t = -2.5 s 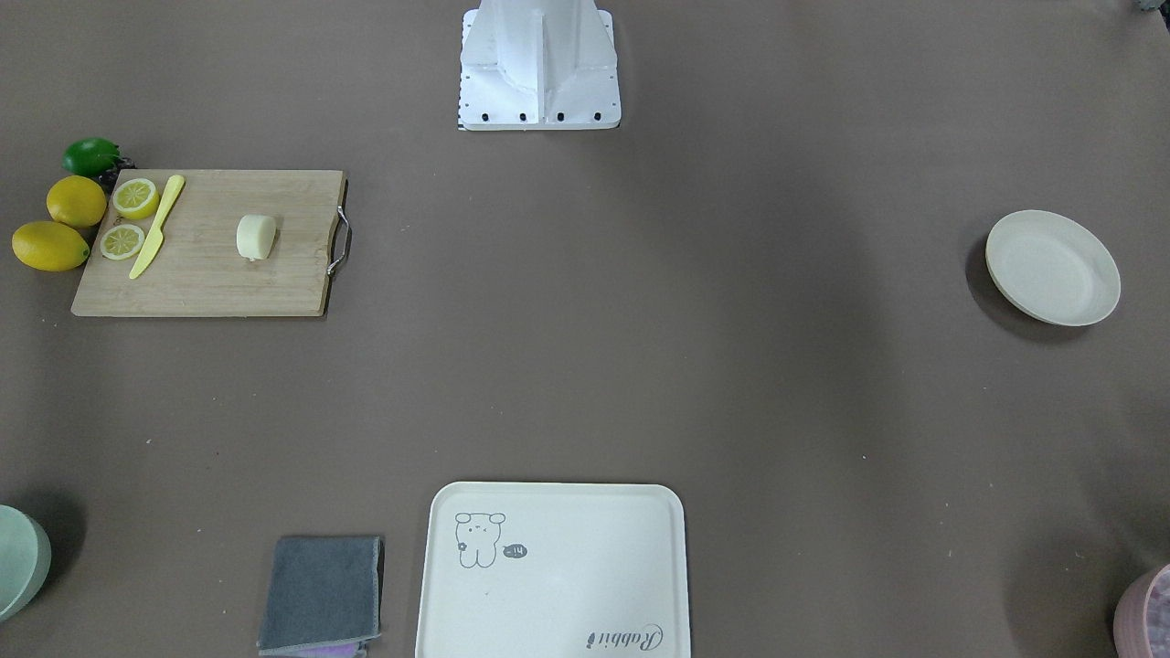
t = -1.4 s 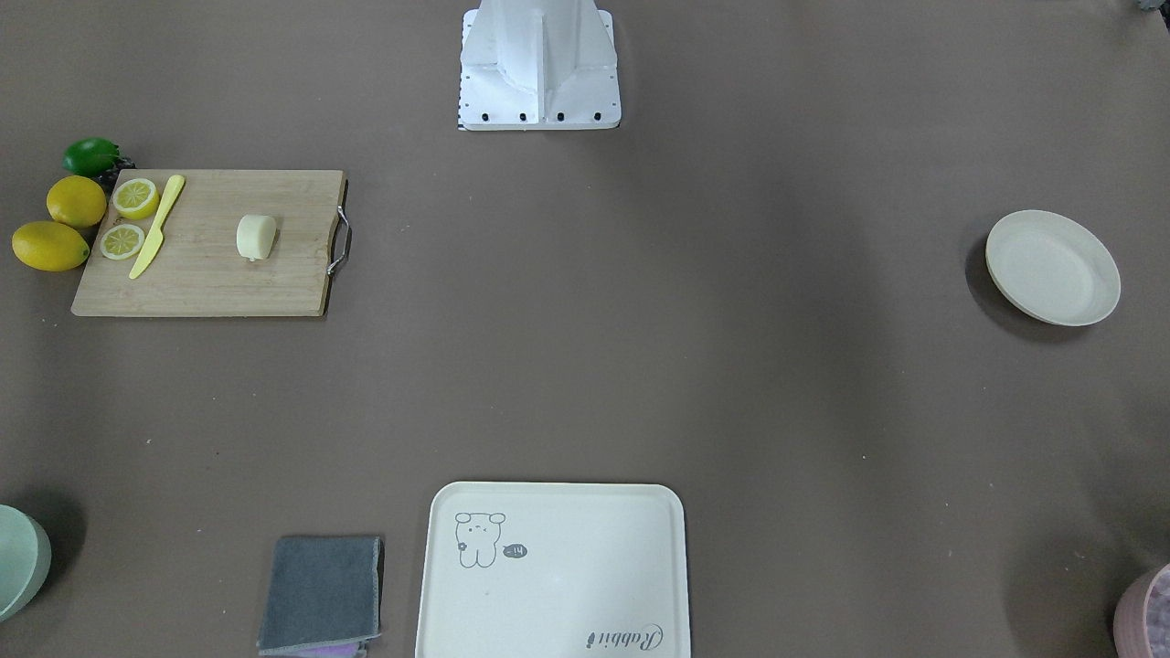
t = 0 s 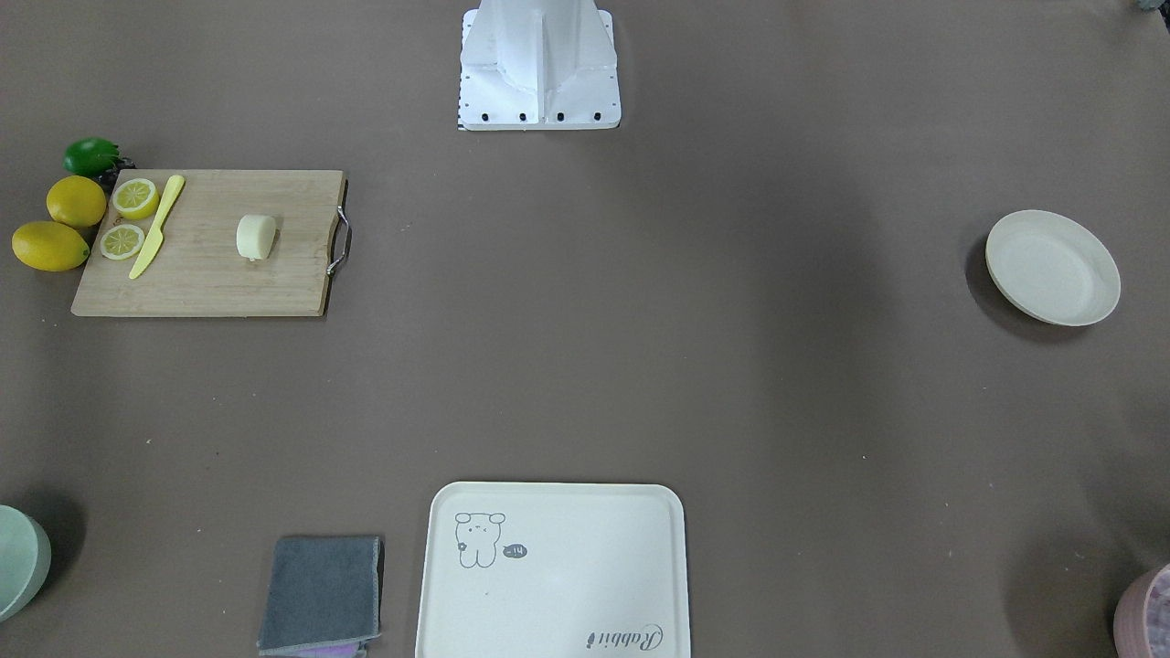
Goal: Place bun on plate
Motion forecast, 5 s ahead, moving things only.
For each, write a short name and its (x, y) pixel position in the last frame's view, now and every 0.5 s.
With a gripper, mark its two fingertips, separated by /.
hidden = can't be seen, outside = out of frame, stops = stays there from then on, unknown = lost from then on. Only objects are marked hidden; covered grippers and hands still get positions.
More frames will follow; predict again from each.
round cream plate: (1053, 267) (1053, 267) (1053, 267) (1053, 267) (1053, 267) (1049, 271) (1042, 277) (1035, 290) (1023, 345) (983, 389) (823, 389)
robot's left gripper: outside outside outside/(1153, 288) outside/(1124, 280) (1142, 308)/(1097, 283) (1126, 310)/(1084, 285) (1101, 306)/(1085, 296) (1106, 311)/(1104, 310) (1133, 360)/(1130, 359) (1075, 400)/(1073, 399) (893, 394)/(890, 393)

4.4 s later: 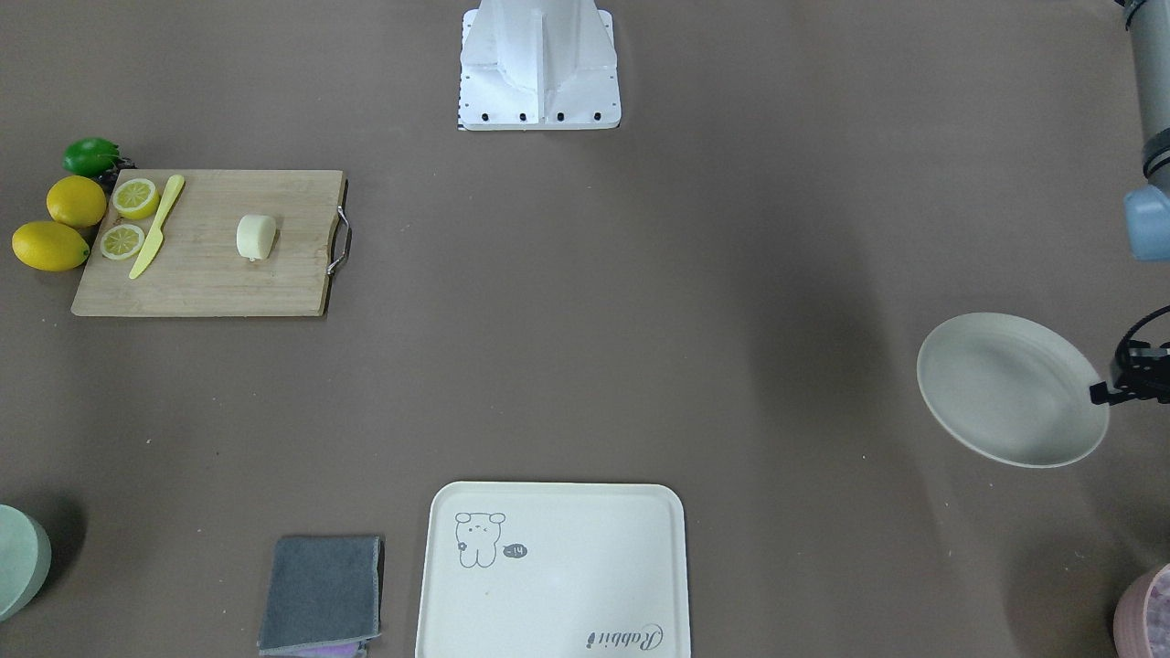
round cream plate: (1013, 389) (853, 389) (729, 366) (626, 329) (523, 292) (521, 299) (533, 313) stops
robot's left gripper: (1102, 397)/(1099, 396) (931, 397)/(928, 396) (759, 381)/(756, 380) (631, 338)/(628, 337) (583, 292)/(581, 291) (604, 297)/(600, 296) (653, 302)/(611, 286) (767, 330)/(707, 308) (866, 357)/(803, 335) (915, 370)/(851, 350) (945, 375)/(879, 356)
robot's right gripper: outside outside outside outside outside outside outside (19, 358)/outside (65, 351)/outside (150, 329)/(73, 336) (207, 278)/(137, 282)

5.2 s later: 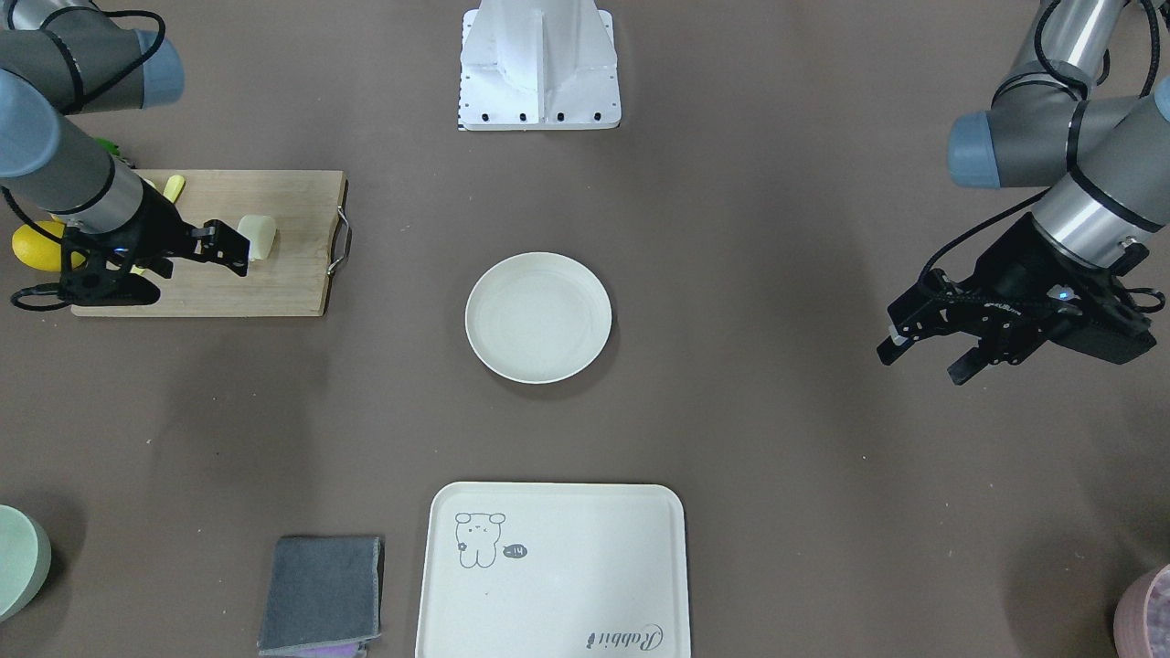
white bun: (256, 236) (258, 236) (261, 237) (263, 238) (263, 244) (295, 252) (395, 275) (496, 298) (515, 318) (541, 317) (575, 309)
robot's left gripper: (951, 378)/(885, 358) (964, 384)/(897, 365) (971, 386)/(903, 368) (981, 381)/(912, 365) (979, 377)/(910, 360) (975, 375)/(907, 358) (975, 375)/(908, 359) (974, 376)/(906, 360) (975, 379)/(908, 364) (973, 380)/(906, 363) (992, 381)/(925, 371)
robot's right gripper: (242, 269)/(173, 270) (275, 245)/(209, 245) (291, 235)/(227, 235) (284, 236)/(256, 237) (278, 244)/(267, 245) (362, 270)/(355, 271) (450, 305)/(443, 307) (510, 305)/(503, 308) (541, 289)/(497, 306) (561, 268)/(497, 295) (494, 298)/(425, 320)

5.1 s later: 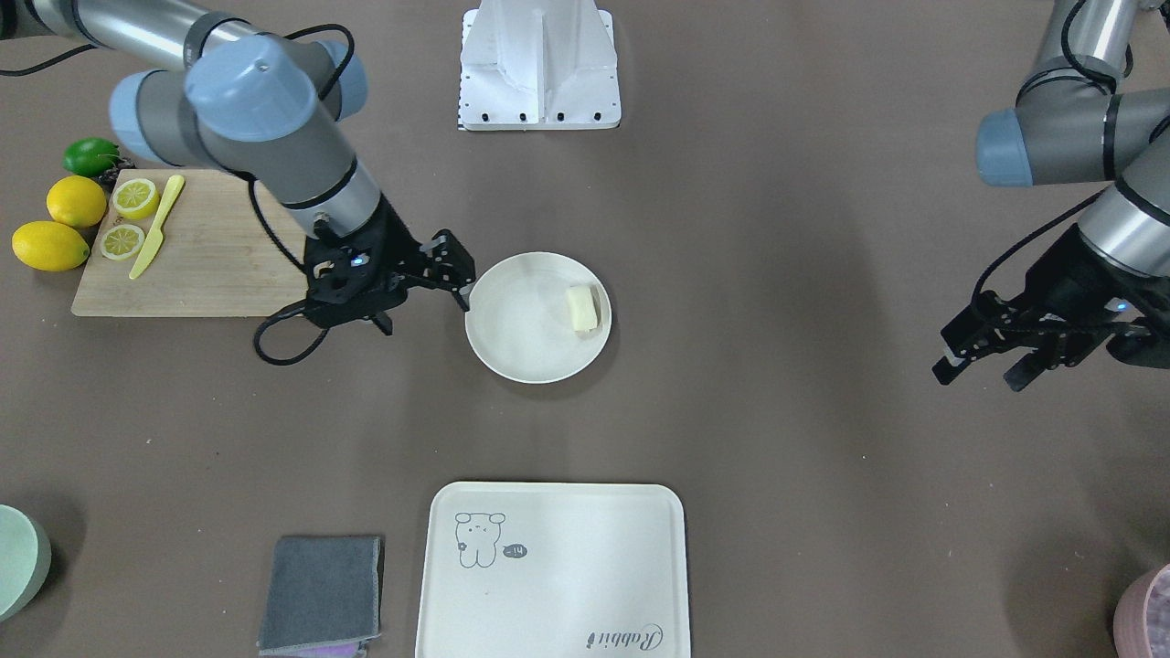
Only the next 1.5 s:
robot's left gripper: (1009, 385)/(942, 378) outside/(1147, 431) outside outside
robot's right gripper: (469, 310)/(398, 331) (285, 363)/(202, 391) (60, 419)/outside outside

